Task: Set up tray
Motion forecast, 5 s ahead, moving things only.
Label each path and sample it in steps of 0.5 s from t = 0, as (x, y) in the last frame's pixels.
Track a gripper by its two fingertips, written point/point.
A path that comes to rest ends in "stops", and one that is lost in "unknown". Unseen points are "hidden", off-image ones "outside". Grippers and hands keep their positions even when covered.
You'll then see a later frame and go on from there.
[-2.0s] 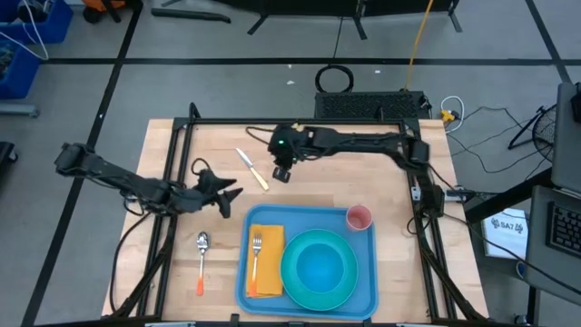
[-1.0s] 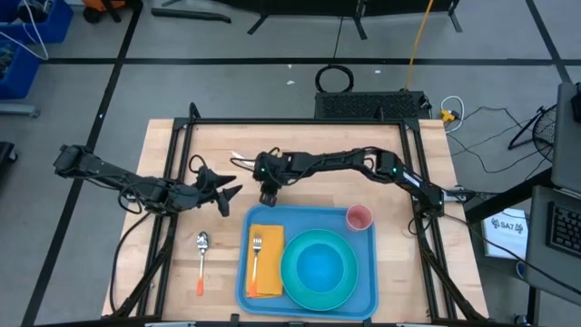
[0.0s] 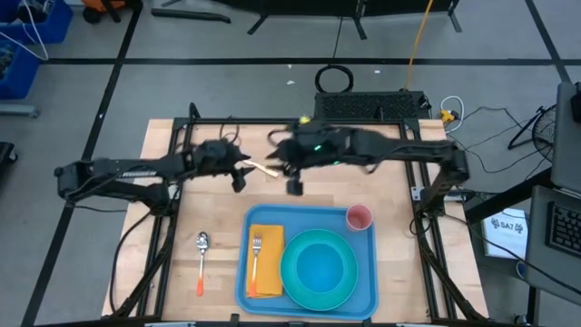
knife with cream handle: (255, 164) (255, 164) (255, 164) (255, 165) (254, 166) (254, 167) hidden (251, 242) (260, 247) (269, 257) (271, 262)
robot's left gripper: (251, 158)/(255, 167) (261, 160)/(260, 171) (258, 160)/(257, 169) (258, 164)/(257, 170) (259, 169)/(259, 171) (259, 167)/(258, 169) (249, 215)/(248, 217) (254, 243)/(253, 244) (264, 254)/(262, 254) (272, 264)/(270, 264) (273, 269)/(271, 269)
robot's right gripper: (266, 169)/(266, 162) (286, 167)/(286, 160) (296, 166)/(297, 158) (304, 158)/(305, 151) stops

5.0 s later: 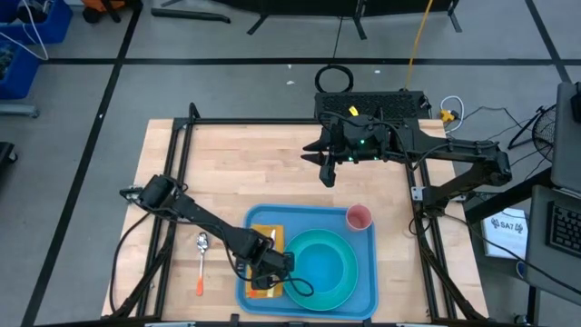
spoon with orange handle: (202, 263) (202, 263) (202, 263) (202, 263) (202, 263) (202, 263) (202, 263) (202, 263) (201, 263) (219, 265) (255, 252)
robot's left gripper: (273, 269)/(271, 269) (278, 264)/(276, 265) (282, 265)/(273, 267) (270, 247)/(262, 254) (241, 247)/(243, 256) (209, 260)/(217, 263) (198, 263)/(207, 263) (198, 260)/(207, 261) (200, 264)/(204, 264) (223, 264)/(223, 264) (262, 244)/(262, 245)
robot's right gripper: (302, 155)/(304, 149) (302, 156)/(304, 150) (302, 156)/(304, 150) (303, 156)/(304, 150) (304, 159)/(305, 152) (317, 157)/(318, 150) (323, 159)/(323, 152) stops

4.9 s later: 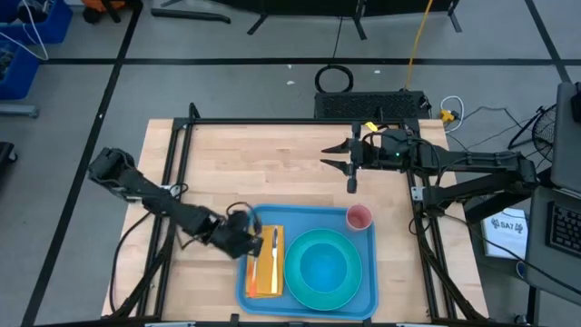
spoon with orange handle: (252, 252) (264, 253) (264, 256) stops
robot's left gripper: (255, 247)/(255, 247) (275, 253)/(275, 253) (270, 259)/(271, 259) (266, 260)/(266, 260) (267, 259)/(269, 259) (281, 245)/(282, 247) (225, 189)/(227, 192) (219, 188)/(220, 190) (223, 201)/(222, 204) (227, 191)/(227, 194) (228, 187)/(228, 189)
robot's right gripper: (321, 159)/(322, 152) (321, 159)/(322, 152) (321, 159)/(322, 152) (321, 159)/(322, 152) (321, 159)/(322, 152) (326, 163)/(326, 155) (365, 175)/(364, 168) (391, 175)/(390, 168) (389, 181)/(388, 175) (384, 184)/(384, 178) (366, 184)/(366, 178)

